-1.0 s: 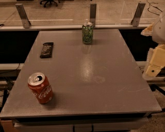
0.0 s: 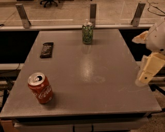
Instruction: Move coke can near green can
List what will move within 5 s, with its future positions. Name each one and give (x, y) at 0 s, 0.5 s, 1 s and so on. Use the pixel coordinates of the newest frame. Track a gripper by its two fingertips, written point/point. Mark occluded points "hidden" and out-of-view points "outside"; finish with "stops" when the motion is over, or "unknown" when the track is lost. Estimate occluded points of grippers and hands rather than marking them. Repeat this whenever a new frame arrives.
red Coca-Cola can: (40, 88) (40, 88) (40, 88) (40, 88) (40, 88) (40, 88) (40, 88) (40, 88) (40, 88) (39, 89) (46, 81)
white robot gripper with yellow fingers: (133, 40)/(137, 84) (107, 49)/(113, 93) (83, 54)/(87, 100) (80, 53)/(85, 100) (80, 52)/(85, 99) (70, 55)/(73, 101) (60, 58)/(61, 104) (51, 64)/(49, 108) (42, 71)/(37, 108) (35, 78)/(29, 100) (43, 70)/(36, 90)

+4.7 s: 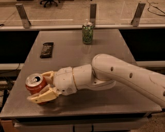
red Coca-Cola can: (38, 89) (50, 77) (58, 72) (69, 65) (90, 53) (97, 46) (104, 39) (102, 39) (101, 38) (98, 37) (96, 37)
white robot gripper with yellow fingers: (35, 78)/(28, 98) (47, 66)/(40, 85) (55, 60)/(49, 79) (67, 55)/(61, 72) (88, 43)/(83, 59) (96, 37)/(90, 50) (104, 32)/(97, 42) (102, 32)/(95, 40) (99, 32)/(94, 39) (97, 31)/(92, 38) (95, 31)/(89, 39)

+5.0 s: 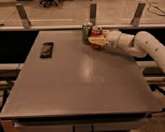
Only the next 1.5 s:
white robot gripper with yellow fingers: (95, 31)/(89, 39) (102, 28)/(93, 41) (108, 26)/(96, 44) (112, 24)/(99, 45)

